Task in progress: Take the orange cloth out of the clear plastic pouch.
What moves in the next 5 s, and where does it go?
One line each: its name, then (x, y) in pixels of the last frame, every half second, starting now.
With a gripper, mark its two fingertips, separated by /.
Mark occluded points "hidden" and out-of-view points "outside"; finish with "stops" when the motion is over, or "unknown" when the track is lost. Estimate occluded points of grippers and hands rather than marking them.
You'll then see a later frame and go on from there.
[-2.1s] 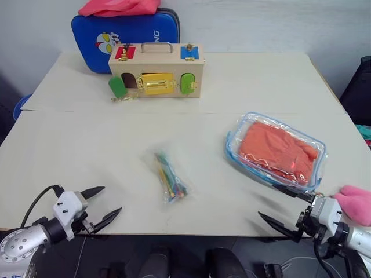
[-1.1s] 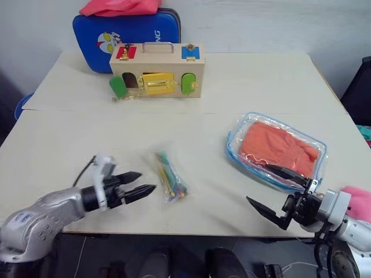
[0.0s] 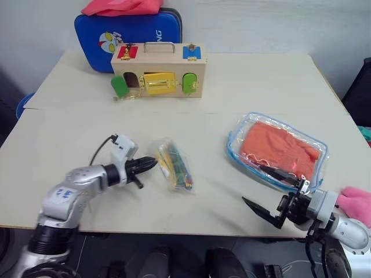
small plastic bag of colourful sticks: (174, 166) (178, 167) (179, 163) (137, 150) (38, 137) (79, 135) (122, 147) (87, 145) (41, 143) (17, 151) (16, 154)
left gripper: (157, 160)/(158, 162) (170, 158)/(167, 177) (188, 166)/(181, 177) (145, 152)/(144, 156) (44, 132)/(47, 134) (71, 120)/(89, 129) (104, 137)/(118, 160) (78, 135)/(87, 151) (37, 135)/(42, 142) (34, 138)/(39, 143) (94, 154)/(98, 173)
right gripper: (259, 166)/(242, 196) (263, 170)/(247, 201) (266, 170)/(249, 200) (254, 162)/(238, 193) (228, 148)/(213, 180) (255, 149)/(238, 172) (259, 153)/(241, 173) (242, 149)/(225, 176) (239, 152)/(223, 180) (240, 152)/(225, 180) (255, 155)/(242, 175)

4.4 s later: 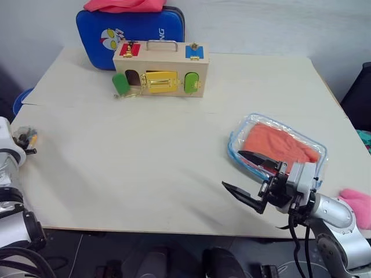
small plastic bag of colourful sticks: (17, 150) (16, 153) (15, 157) (12, 158) (17, 155) stops
clear plastic pouch with blue trim: (277, 153) (274, 151) (272, 149) (248, 145) (195, 151) (198, 149) (198, 149) (198, 149) (198, 149) (198, 149) (198, 146)
orange cloth: (278, 152) (276, 150) (274, 148) (249, 146) (198, 151) (201, 149) stops
pink plush keychain: (357, 206) (356, 204) (355, 203) (341, 196) (291, 184) (292, 187) (277, 190) (247, 191) (244, 200) (261, 198) (263, 199)
left gripper: (22, 135)/(28, 137) (82, 151)/(86, 167) (141, 167)/(144, 196) (138, 179)/(143, 208) (140, 183)/(147, 210) (147, 180)/(154, 208) (153, 178)/(160, 207) (172, 177)/(177, 208) (215, 180)/(215, 213) (237, 184)/(238, 215) (233, 175)/(234, 208)
right gripper: (237, 152)/(221, 181) (252, 155)/(238, 176) (267, 158)/(255, 171) (235, 164)/(234, 168) (206, 169)/(207, 179) (246, 154)/(241, 180) (257, 176)/(254, 188) (245, 187)/(242, 194) (248, 185)/(243, 213) (281, 180)/(275, 204) (293, 179)/(285, 206)

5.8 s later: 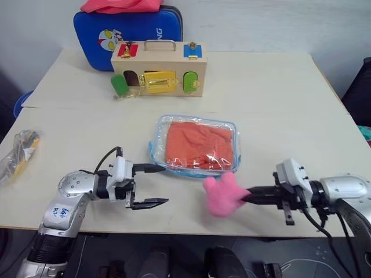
clear plastic pouch with blue trim: (195, 146) (193, 144) (196, 144) (192, 144) (193, 143) (201, 142) (208, 145) (209, 148) (212, 149) (210, 149) (214, 148)
orange cloth: (199, 146) (197, 145) (199, 145) (197, 144) (197, 143) (203, 142) (211, 145) (211, 149) (213, 150) (212, 149) (215, 149)
pink plush keychain: (224, 195) (201, 191) (212, 189) (213, 191) (206, 190) (174, 176) (138, 143) (129, 130) (136, 133) stops
left gripper: (166, 169)/(169, 200) (189, 175)/(188, 208) (205, 172)/(207, 200) (201, 186)/(203, 193) (195, 187)/(197, 192) (165, 174)/(167, 177) (131, 142)/(134, 144) (115, 128)/(122, 131) (137, 131)/(141, 148) (180, 136)/(174, 163) (183, 129)/(178, 152)
right gripper: (242, 192)/(241, 199) (213, 181)/(210, 200) (246, 178)/(243, 206) (239, 149)/(238, 176) (232, 160)/(233, 170) (231, 168)/(233, 171) (233, 175)/(234, 178) (237, 174)/(237, 183) (247, 171)/(241, 193) (256, 169)/(242, 198) (263, 168)/(245, 196)

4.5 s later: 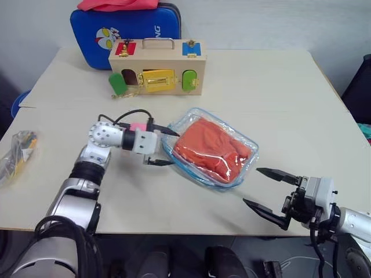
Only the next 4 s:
clear plastic pouch with blue trim: (210, 149) (214, 148) (214, 148) (215, 144) (215, 141) (216, 139) (219, 139) (209, 137) (207, 138)
orange cloth: (212, 149) (215, 149) (214, 149) (215, 145) (216, 141) (217, 139) (214, 143) (236, 159) (309, 130)
pink plush keychain: (135, 135) (136, 135) (134, 134) (138, 133) (143, 133) (145, 132) (145, 133) (143, 133) (140, 134)
left gripper: (180, 136)/(174, 163) (183, 129)/(178, 152) (183, 136)/(183, 141) (190, 140)/(190, 144) (197, 144)/(198, 147) (202, 146)/(203, 148) (203, 143)/(205, 145) (192, 140)/(193, 142) (187, 146)/(188, 148)
right gripper: (256, 169)/(242, 198) (263, 168)/(245, 196) (221, 177)/(209, 211) (217, 167)/(207, 192) (213, 156)/(204, 173) (208, 153)/(203, 159) (208, 156)/(206, 160) (256, 161)/(253, 166) (321, 132)/(319, 136)

